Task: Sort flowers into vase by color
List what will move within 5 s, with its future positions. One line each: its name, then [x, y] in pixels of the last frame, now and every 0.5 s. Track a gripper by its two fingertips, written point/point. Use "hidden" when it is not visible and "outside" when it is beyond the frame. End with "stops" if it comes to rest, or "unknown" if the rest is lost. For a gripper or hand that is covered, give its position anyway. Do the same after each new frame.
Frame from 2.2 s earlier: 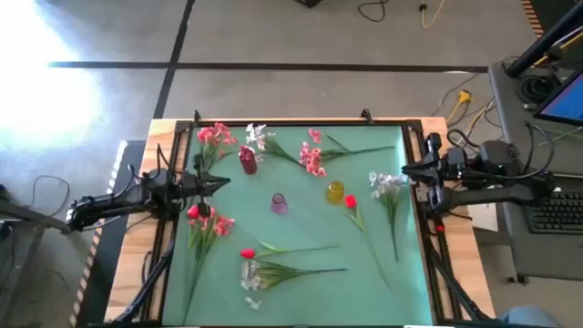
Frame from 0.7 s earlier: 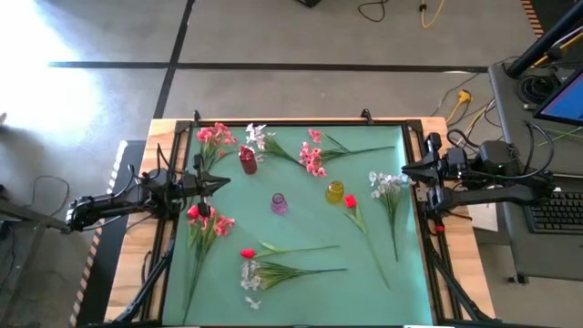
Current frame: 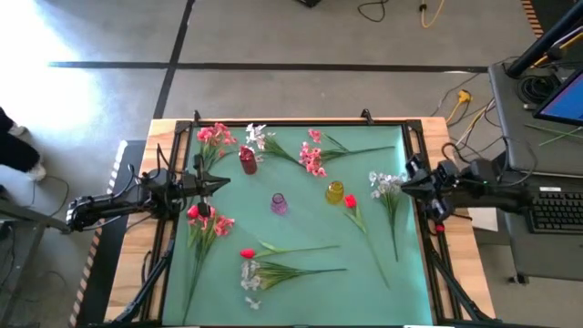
robot's left gripper: [230, 181]/[230, 181] [230, 181]/[230, 181] [222, 173]/[222, 173] [218, 173]/[218, 173] [231, 187]/[231, 187] [222, 218]/[222, 218] [213, 244]/[215, 244] [205, 245]/[215, 250] [197, 247]/[208, 252] [198, 247]/[208, 251] [204, 246]/[207, 248]
robot's right gripper: [395, 189]/[394, 188] [374, 191]/[374, 190] [372, 188]/[372, 187] [372, 188]/[372, 187] [372, 188]/[372, 187] [371, 188]/[370, 188] [368, 191]/[368, 190] [368, 191]/[368, 190] [368, 193]/[367, 184] stops

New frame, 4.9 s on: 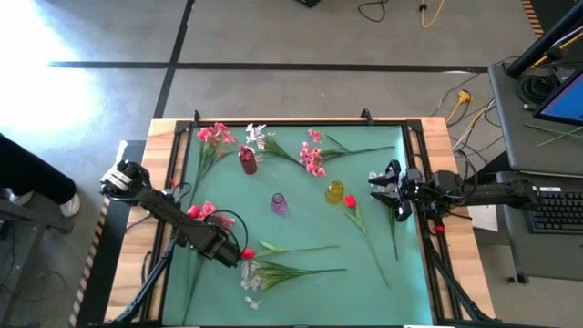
pink flower bunch: [207, 243] [215, 238] [230, 220] [268, 176] [270, 153] [261, 148] [261, 152] [265, 154] [274, 162] [278, 162] [279, 159]
robot's left gripper: [203, 246]/[209, 248] [208, 249]/[208, 249] [226, 231]/[226, 231] [258, 182]/[258, 182] [270, 159]/[270, 159] [260, 163]/[260, 163] [262, 165]/[262, 165] [267, 170]/[267, 170] [275, 176]/[275, 176] [277, 177]/[277, 177] [274, 176]/[277, 183]

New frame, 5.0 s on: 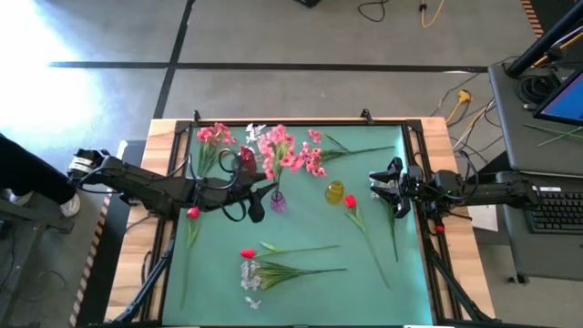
robot's left gripper: [274, 176]/[277, 183] [270, 176]/[275, 187] [254, 177]/[260, 187] [246, 183]/[252, 192] stops
robot's right gripper: [367, 189]/[367, 179] [367, 189]/[367, 179] [364, 187]/[364, 179] [357, 185]/[362, 178] [364, 193]/[371, 188] [375, 208]/[384, 204] [385, 212]/[394, 208] [387, 213]/[397, 208] [384, 211]/[394, 206] stops

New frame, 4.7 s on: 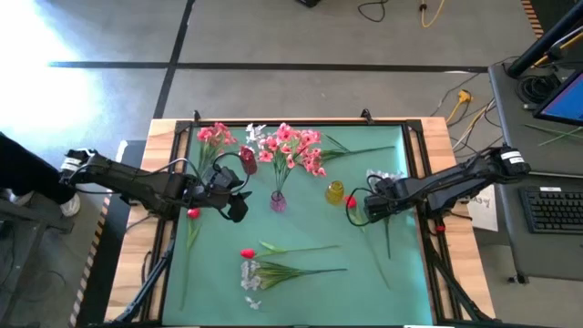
white flower bunch: [385, 200] [385, 199] [384, 199] [383, 198] [363, 173] [351, 153] [362, 152] [364, 151] [363, 151] [357, 151] [352, 152]
robot's left gripper: [245, 184]/[251, 193] [245, 183]/[251, 192] [245, 183]/[251, 192] [245, 183]/[251, 192] [245, 183]/[251, 192] [245, 183]/[251, 192] [245, 183]/[251, 192] [245, 183]/[251, 192] [246, 184]/[252, 193] [247, 191]/[253, 199] [228, 221]/[235, 227]
robot's right gripper: [381, 210]/[390, 206] [382, 210]/[389, 207] [384, 209]/[385, 209] [385, 208]/[386, 208] [371, 186]/[372, 186] [344, 168]/[345, 167] [349, 167]/[350, 167] [350, 166]/[350, 165] [351, 161]/[351, 161] [344, 162]/[344, 162] [342, 164]/[342, 163]

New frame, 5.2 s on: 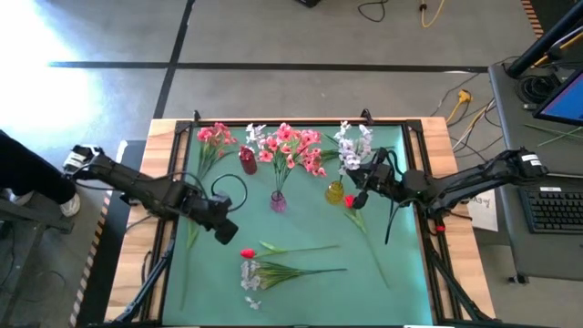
white flower bunch: [352, 152] [352, 152] [349, 155] [338, 158] [333, 158] stops
red tulip: [190, 241] [190, 241] [190, 241] [190, 241] [190, 241] [191, 241] [192, 241] [196, 232] [207, 209] [217, 187] [220, 163]
robot's left gripper: [225, 228]/[232, 234] [217, 237]/[224, 243] [202, 237]/[211, 242] [197, 239]/[207, 243] [191, 237]/[201, 241] [187, 233]/[197, 237] [190, 235]/[200, 238] [194, 235]/[194, 235] [204, 228]/[204, 228] [221, 196]/[221, 196] [220, 161]/[220, 161]
robot's right gripper: [342, 164]/[342, 164] [342, 165]/[342, 164] [340, 168]/[341, 166] [338, 173]/[342, 164] [337, 177]/[343, 163] stops

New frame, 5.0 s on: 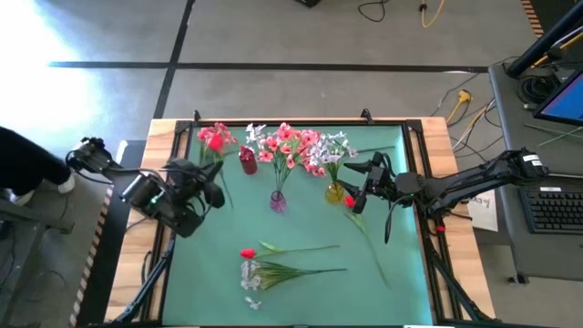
red tulip: [220, 163] [209, 140] [210, 117] [221, 101] [233, 85] [235, 103] [230, 111] [230, 110] [236, 111] [238, 113] [237, 118]
robot's left gripper: [220, 161]/[220, 161] [210, 140]/[210, 140] [210, 115]/[210, 115] [235, 90]/[235, 90] [237, 81]/[237, 81] [237, 109]/[237, 109] [233, 111]/[233, 111] [231, 110]/[231, 110] [239, 111]/[239, 111] [237, 113]/[237, 113] [235, 114]/[240, 118]

